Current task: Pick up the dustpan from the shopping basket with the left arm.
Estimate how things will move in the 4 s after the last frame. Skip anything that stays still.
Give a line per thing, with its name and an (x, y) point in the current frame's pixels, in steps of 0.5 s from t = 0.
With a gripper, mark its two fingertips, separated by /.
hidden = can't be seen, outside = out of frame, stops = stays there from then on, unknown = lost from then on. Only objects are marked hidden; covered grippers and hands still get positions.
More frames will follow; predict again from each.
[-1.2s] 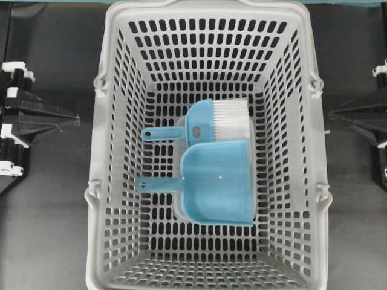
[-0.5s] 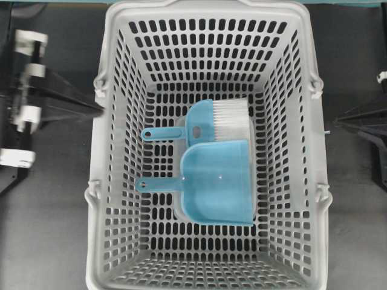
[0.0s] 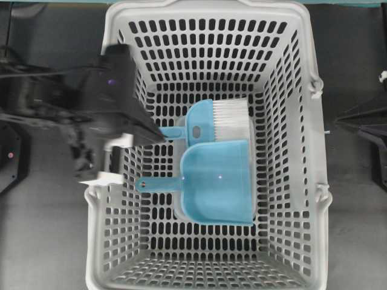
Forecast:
blue dustpan: (206, 183) (206, 183) (206, 183) (207, 182) (208, 181) (212, 173) (216, 164) (220, 154) (223, 146)
robot's left gripper: (167, 138)/(166, 142) (181, 134)/(178, 180) (174, 156)/(170, 199) (171, 169)/(168, 195) (173, 173)/(171, 189) (181, 157)/(179, 176) (185, 153)/(183, 173) (181, 138)/(180, 158) (183, 133)/(182, 154)
robot's right gripper: (355, 125)/(354, 111) (361, 140)/(358, 88) (362, 141)/(358, 90) (359, 144)/(356, 94) (369, 146)/(365, 96) (377, 149)/(372, 99) (379, 151)/(375, 103) stops

